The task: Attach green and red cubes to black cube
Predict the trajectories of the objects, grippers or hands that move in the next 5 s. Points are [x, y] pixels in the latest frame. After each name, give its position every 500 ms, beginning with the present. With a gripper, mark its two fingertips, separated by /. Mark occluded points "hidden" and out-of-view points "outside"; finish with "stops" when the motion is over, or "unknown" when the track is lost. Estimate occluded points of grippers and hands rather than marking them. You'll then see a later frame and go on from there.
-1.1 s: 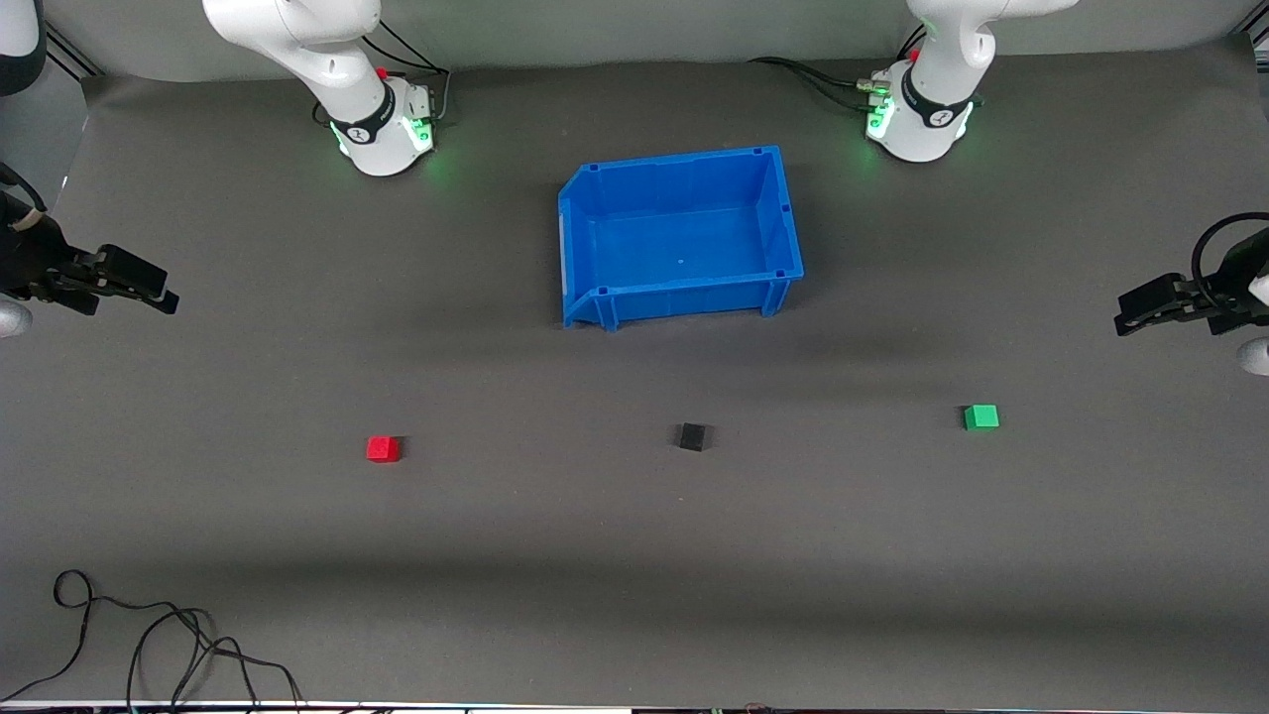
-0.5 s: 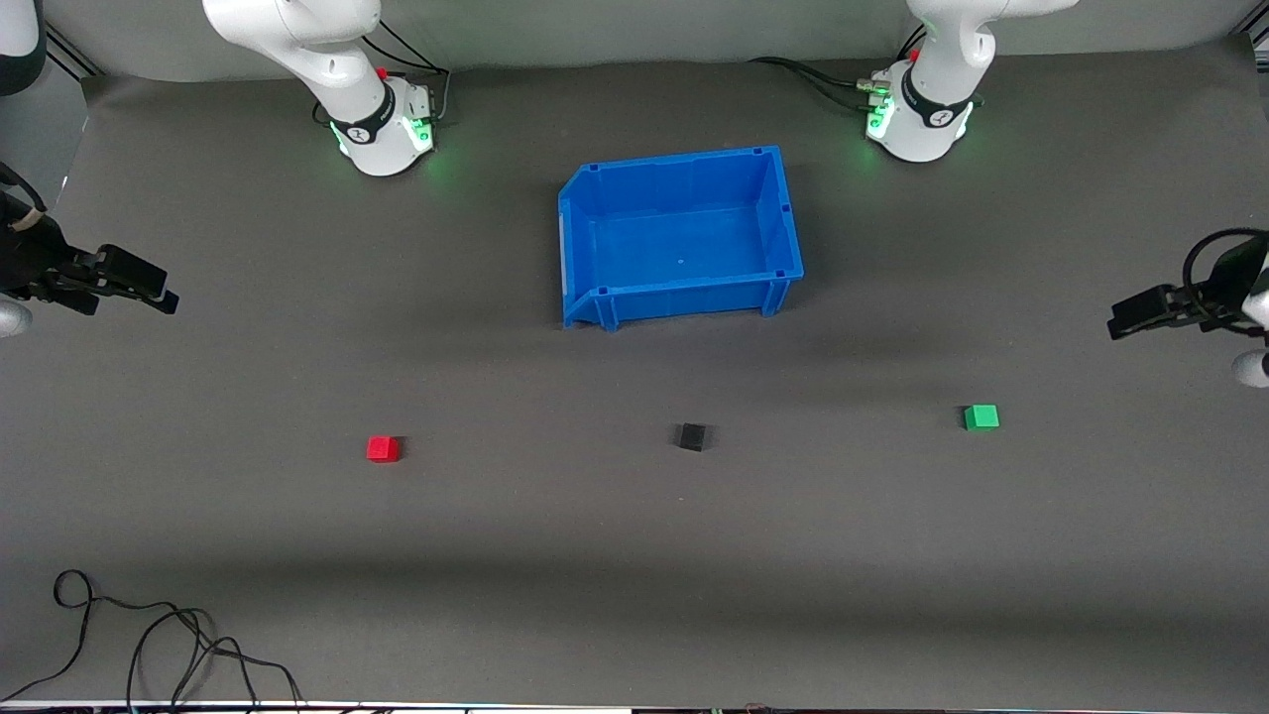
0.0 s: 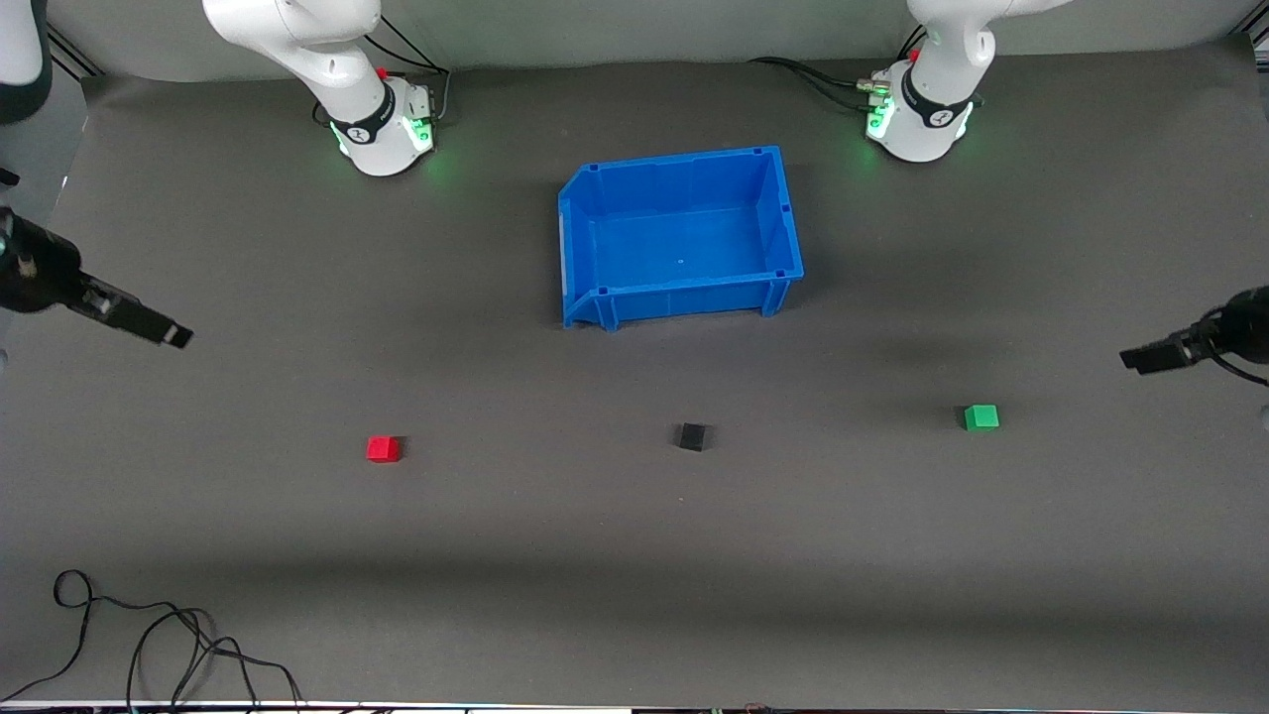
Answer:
red cube: [383, 448] [383, 448] [383, 448] [383, 448] [383, 448] [383, 450] [383, 452] [432, 456] [498, 461] [567, 457] [643, 434]
green cube: [981, 416] [981, 416] [981, 416] [981, 416] [981, 416] [982, 420] [983, 423] [925, 434] [847, 447] [779, 453] [734, 445]
robot's left gripper: [1124, 358]/[1191, 331] [1092, 397]/[1131, 347] [1047, 433]/[1051, 377] [1009, 434]/[1003, 387] [1005, 434]/[1000, 390] [994, 433]/[989, 392] [990, 427]/[987, 407] [974, 456]/[971, 434] [855, 465]/[855, 444] [786, 464]/[786, 443] [743, 454]/[744, 434]
robot's right gripper: [131, 311]/[185, 338] [213, 323]/[220, 390] [285, 390]/[280, 455] [355, 410]/[353, 463] [372, 423]/[366, 474] [378, 425]/[372, 474] [381, 440]/[379, 462] [383, 451]/[380, 474] [471, 452]/[469, 477] [585, 445]/[580, 468] [644, 426]/[639, 448]

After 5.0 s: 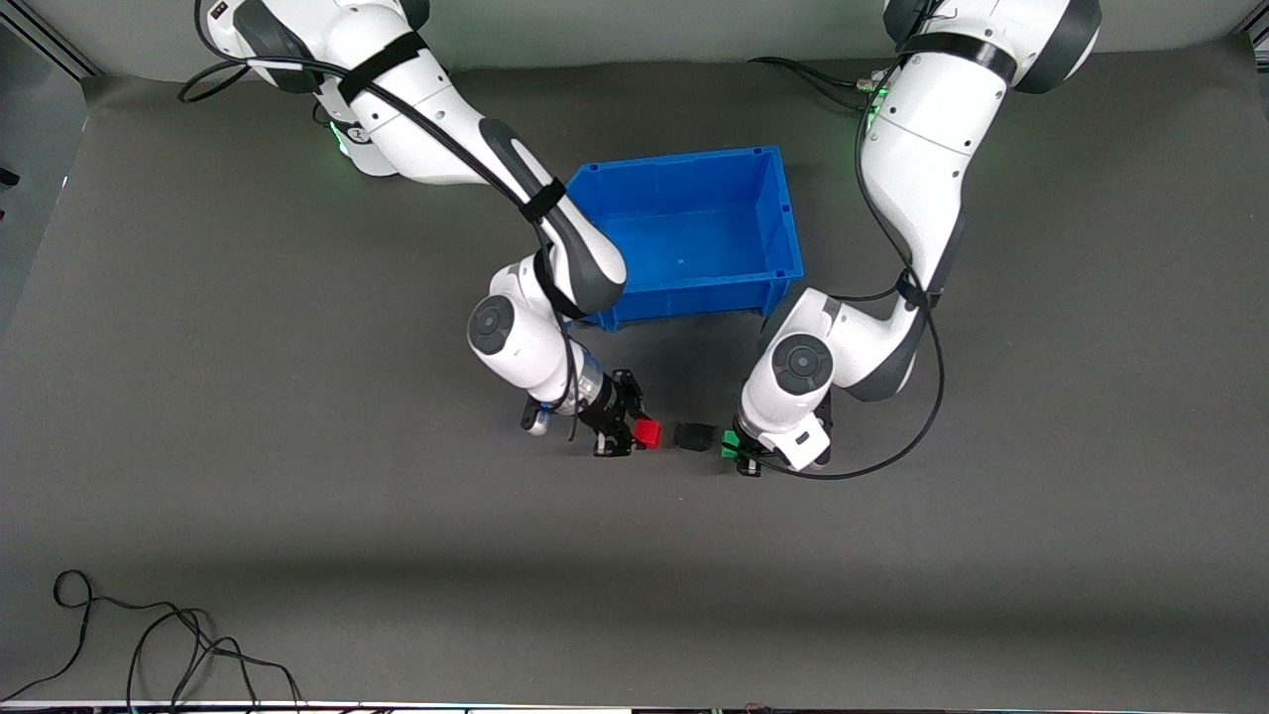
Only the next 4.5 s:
red cube: [646, 432] [662, 426] [669, 424] [670, 432] [671, 439] stops
robot's left gripper: [742, 454]/[743, 434] [729, 451]/[730, 431] [729, 451]/[729, 432] [728, 451]/[728, 432] [725, 452]/[726, 432] [754, 473]/[755, 422] [858, 462]/[877, 406] [1002, 414]/[1057, 380] [1060, 357]/[1133, 344] [1079, 333]/[1159, 326]
robot's right gripper: [645, 425]/[640, 447] [661, 417]/[656, 438] [666, 414]/[662, 434] [668, 426]/[664, 447] [671, 428]/[665, 453] [643, 440]/[635, 491] [540, 437]/[554, 493] [314, 403]/[361, 448] [142, 359]/[212, 380] [59, 352]/[141, 354]

